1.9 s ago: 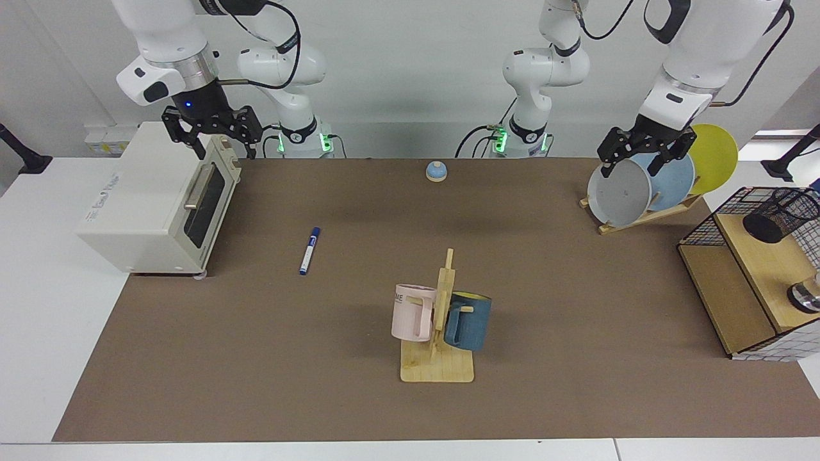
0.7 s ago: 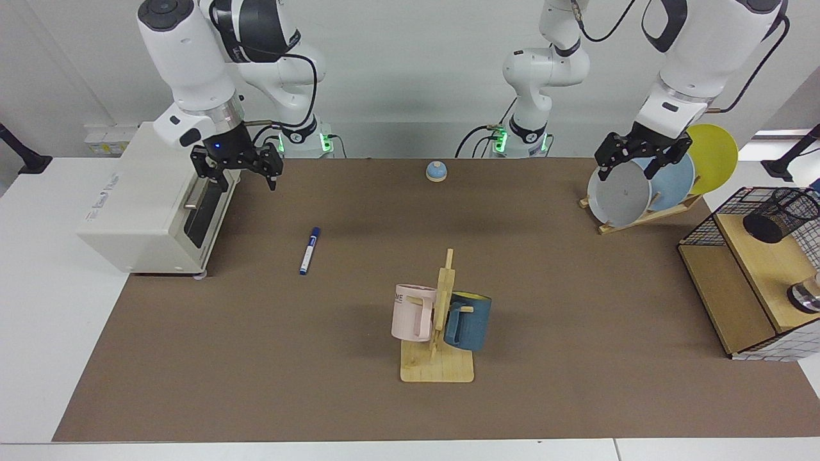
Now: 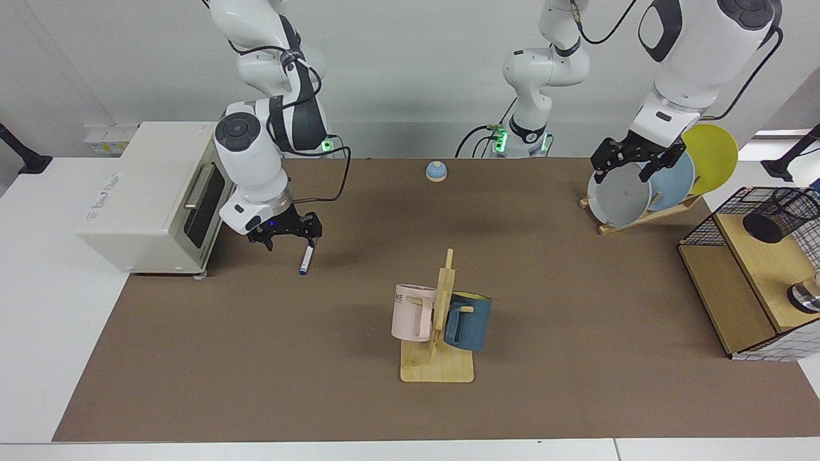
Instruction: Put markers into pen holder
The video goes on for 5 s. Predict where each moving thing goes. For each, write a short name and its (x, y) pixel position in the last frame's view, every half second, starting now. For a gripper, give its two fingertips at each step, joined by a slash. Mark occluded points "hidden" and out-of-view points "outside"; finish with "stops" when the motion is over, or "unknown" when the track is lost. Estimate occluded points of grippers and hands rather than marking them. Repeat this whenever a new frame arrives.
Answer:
blue and white marker: (309, 251) (309, 251) (309, 251) (309, 251) (312, 250) (324, 241) (356, 222) (393, 200) (419, 187) (435, 182) (443, 181)
robot's left gripper: (599, 181)/(641, 180) (597, 182)/(639, 181) (595, 183)/(637, 182) (595, 183)/(637, 182) (595, 183)/(637, 182) (594, 187)/(638, 190) (593, 178)/(638, 195) (579, 173)/(614, 201) (543, 162)/(570, 194) (500, 157)/(522, 190) (468, 155)/(487, 186)
robot's right gripper: (274, 248)/(312, 245) (284, 262)/(319, 259) (293, 268)/(323, 268) (300, 270)/(316, 270) (304, 271)/(311, 271) (314, 261)/(320, 262) (344, 242)/(350, 243) (375, 218)/(381, 221) (399, 202)/(405, 205) (412, 197)/(416, 201) (420, 193)/(424, 198)

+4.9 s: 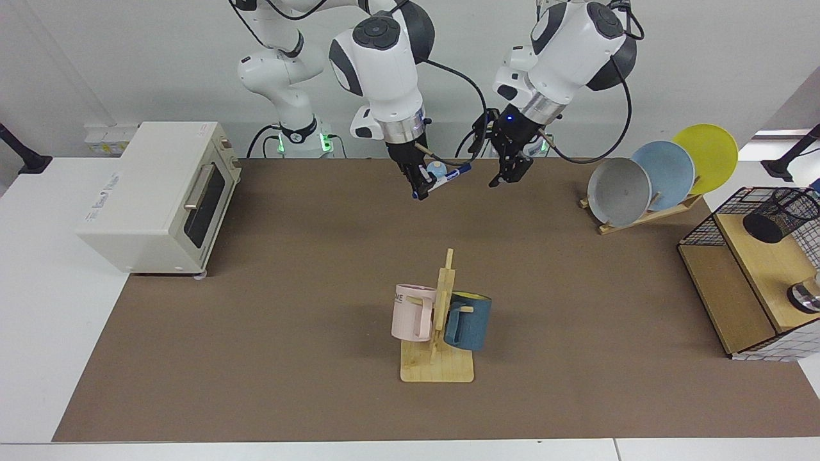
blue and white marker: (443, 181) (443, 182) (443, 182) (444, 182) (452, 187) (472, 195) (516, 203) (576, 207) (641, 204) (699, 200) (768, 200)
robot's left gripper: (472, 154)/(492, 186) (454, 155)/(474, 185) (459, 171)/(464, 179) (459, 172)/(464, 178) (466, 176)/(470, 182) (488, 183)/(493, 189) (524, 190)/(529, 195) (598, 192)/(604, 197) (663, 183)/(669, 188) (718, 178)/(725, 183) (805, 172)/(811, 179)
robot's right gripper: (419, 193)/(423, 197) (420, 194)/(424, 198) (420, 193)/(424, 198) (419, 190)/(427, 200) (395, 178)/(425, 195) (310, 178)/(352, 182) (250, 165)/(296, 167) (244, 166)/(289, 167) (235, 167)/(280, 169) (228, 167)/(272, 170) (228, 167)/(272, 170)

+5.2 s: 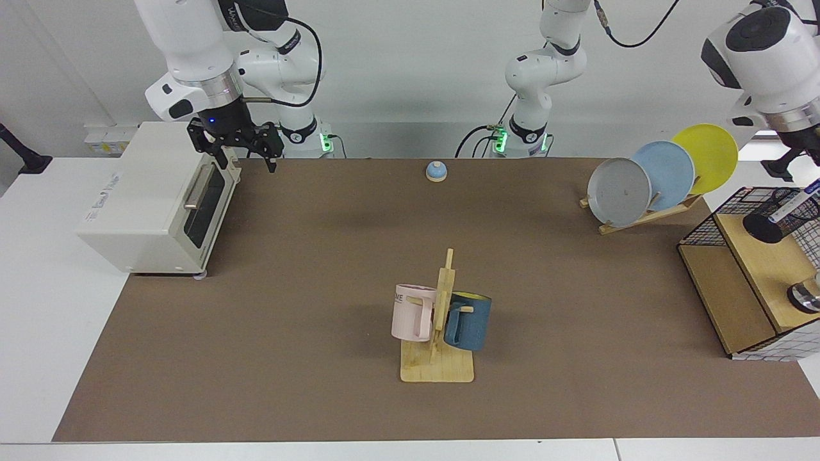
blue and white marker: (796, 201) hidden hidden hidden hidden hidden hidden (808, 188) (787, 208) stops
robot's left gripper: outside outside outside outside outside outside outside outside outside (772, 167)/(814, 192) (648, 191)/(700, 200)

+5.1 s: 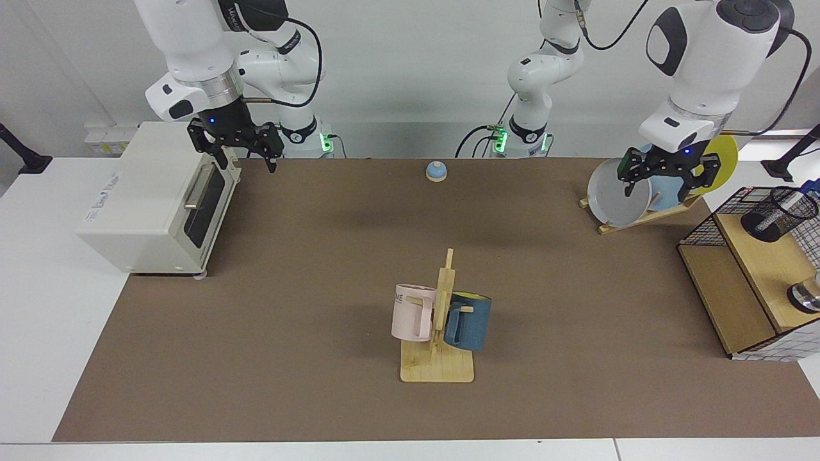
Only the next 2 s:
robot's left gripper: (632, 194)/(682, 199) (603, 180)/(647, 176) (596, 175)/(640, 172) stops

